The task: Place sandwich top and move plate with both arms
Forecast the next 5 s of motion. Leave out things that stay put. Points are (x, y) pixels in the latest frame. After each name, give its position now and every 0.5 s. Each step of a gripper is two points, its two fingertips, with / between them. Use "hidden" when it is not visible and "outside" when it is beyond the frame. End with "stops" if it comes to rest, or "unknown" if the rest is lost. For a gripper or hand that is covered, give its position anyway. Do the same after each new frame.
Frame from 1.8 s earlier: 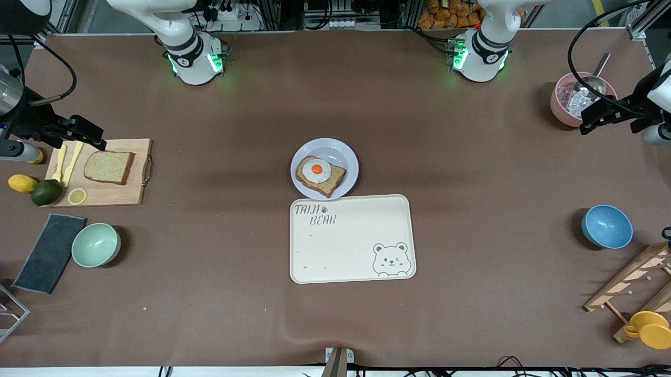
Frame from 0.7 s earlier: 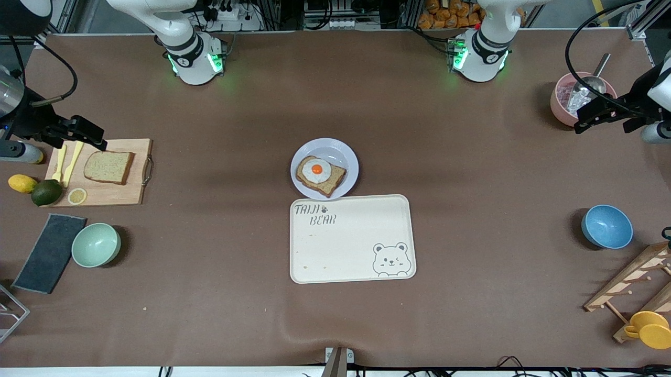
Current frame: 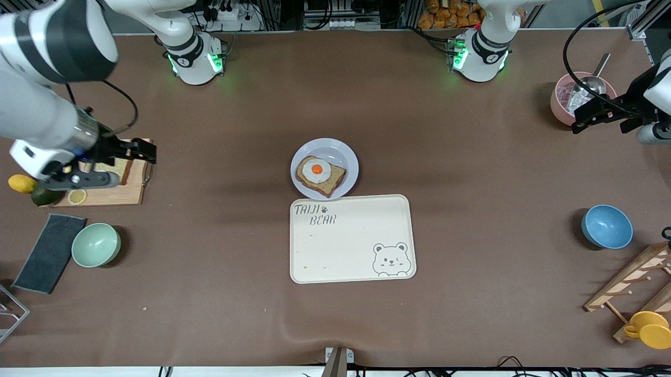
robot's right gripper: (115, 162)/(153, 160) (126, 183)/(161, 180) (66, 173)/(99, 174) (56, 156)/(83, 156) (70, 154)/(95, 155) (74, 155)/(98, 157) (78, 160)/(101, 162) (87, 162)/(99, 163) (88, 162)/(94, 162) (89, 162)/(90, 162) (83, 167)/(84, 167)

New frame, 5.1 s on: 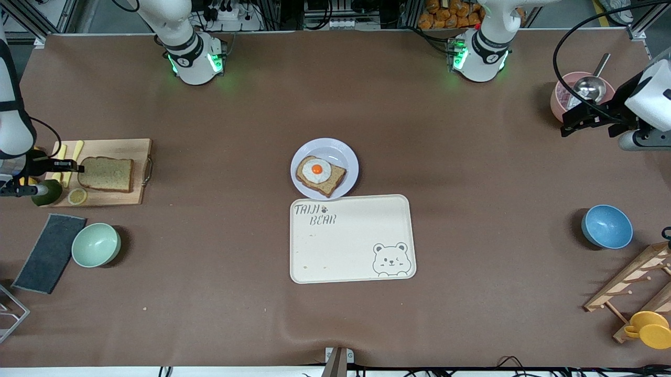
plain bread slice: (106, 174) (127, 184) (182, 183) (236, 181) (272, 176) (308, 172) (313, 171) (318, 169) stops
robot's left gripper: (564, 133)/(608, 133) (564, 133)/(607, 133) (564, 133)/(607, 133) (560, 135)/(603, 135) (540, 144)/(579, 145) (535, 147)/(573, 148) (528, 150)/(565, 150) (519, 153)/(553, 153) (515, 154)/(548, 155) stops
robot's right gripper: (80, 169)/(81, 169) (102, 180)/(103, 180) (146, 187)/(147, 186) (212, 178)/(213, 177) (265, 170)/(266, 170) (285, 161)/(286, 161) (291, 158)/(292, 158) (297, 155)/(298, 155) (296, 154)/(297, 154) (299, 154)/(300, 154) (295, 153)/(303, 156)

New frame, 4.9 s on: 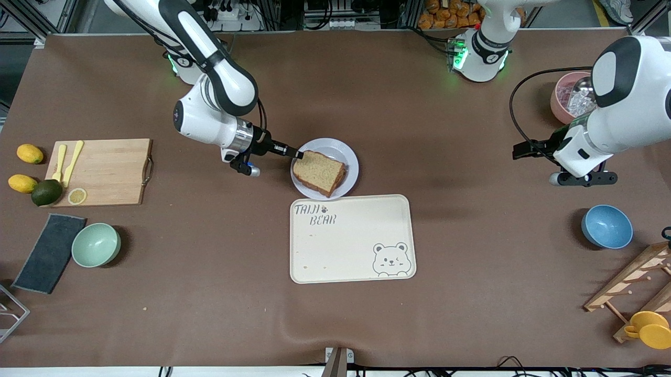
robot's left gripper: (515, 156)/(548, 156) (495, 159)/(523, 158) (446, 177)/(467, 174) (391, 171)/(408, 170) (357, 166)/(372, 169) (353, 172)/(363, 176) (349, 171)/(355, 173) (347, 168)/(351, 171) (348, 168)/(349, 169) (347, 167)/(348, 167) (352, 171)/(353, 171)
robot's right gripper: (296, 153)/(302, 155) (284, 156)/(299, 162) (262, 168)/(277, 174) (228, 178)/(245, 179) (201, 181)/(224, 177) (134, 174)/(163, 166) (76, 160)/(113, 151) (35, 129)/(77, 122) (33, 112)/(74, 114) (25, 110)/(67, 113) (23, 111)/(66, 114)

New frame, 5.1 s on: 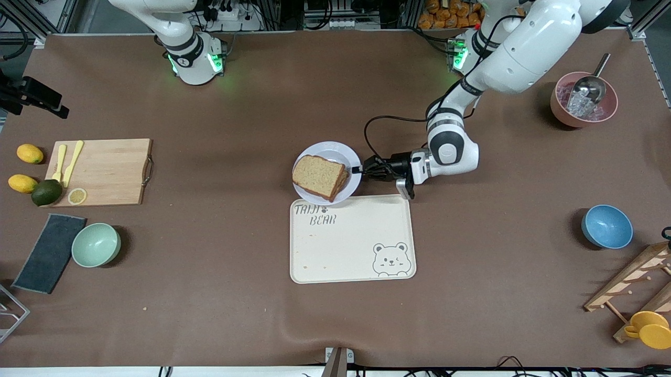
plain bread slice: (319, 177) (320, 181) (347, 211) (358, 228) (366, 232) stops
white round plate: (327, 173) (327, 176) (353, 203) (362, 220) (371, 224) stops
toast slice (sandwich base): (323, 180) (323, 184) (350, 212) (360, 228) (369, 232) stops
robot's left gripper: (352, 171)/(353, 172) (356, 173)/(356, 174) (385, 199)/(385, 199) (391, 213)/(391, 213) (399, 215)/(399, 216) (392, 214)/(392, 214) (403, 218)/(406, 221) (414, 213)/(419, 216) (433, 206)/(447, 209) (462, 179)/(489, 184) (512, 160)/(550, 164)

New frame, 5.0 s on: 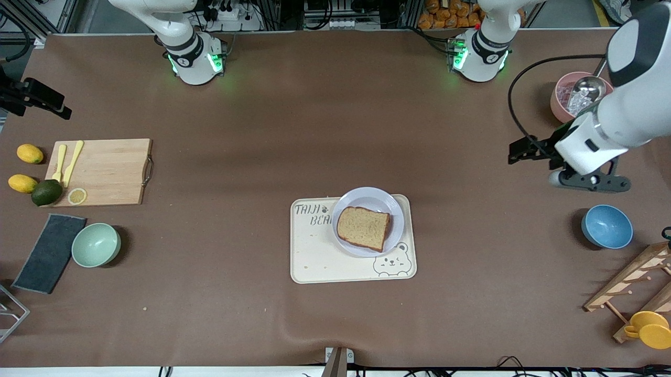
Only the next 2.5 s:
robot's left gripper: (511, 160)/(549, 165) (536, 147)/(578, 150) (547, 138)/(591, 140) (551, 140)/(595, 141) (555, 130)/(598, 130) (559, 131)/(603, 131)

